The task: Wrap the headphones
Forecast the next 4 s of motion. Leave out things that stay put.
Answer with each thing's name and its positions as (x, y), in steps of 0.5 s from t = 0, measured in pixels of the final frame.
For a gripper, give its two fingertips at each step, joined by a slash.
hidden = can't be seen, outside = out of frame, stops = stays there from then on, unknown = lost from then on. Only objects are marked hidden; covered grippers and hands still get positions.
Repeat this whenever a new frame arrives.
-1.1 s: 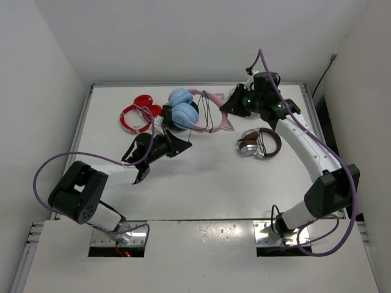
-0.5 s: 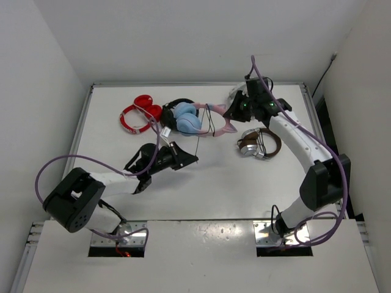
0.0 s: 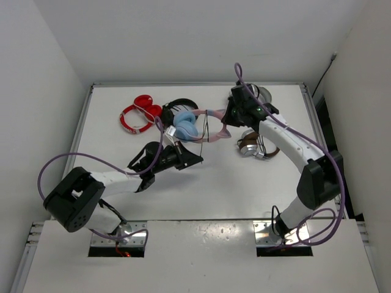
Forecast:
pink and blue cat-ear headphones: (199, 126) (190, 141) (185, 146) (181, 149) (177, 152) (175, 155) stops
robot's left gripper: (203, 159)/(203, 159) (199, 163)/(199, 163) (186, 167)/(186, 167) (185, 169)/(185, 169) (180, 173)/(180, 173) (179, 175)/(180, 175) (177, 174)/(186, 170) (165, 151)/(183, 156) (118, 132)/(139, 132)
robot's right gripper: (224, 121)/(226, 121) (209, 135)/(211, 136) (203, 140)/(205, 140) (199, 145)/(201, 145) (194, 151)/(198, 151) (187, 153)/(204, 152) (194, 135)/(213, 132) (243, 125)/(263, 122) (309, 146)/(331, 148)

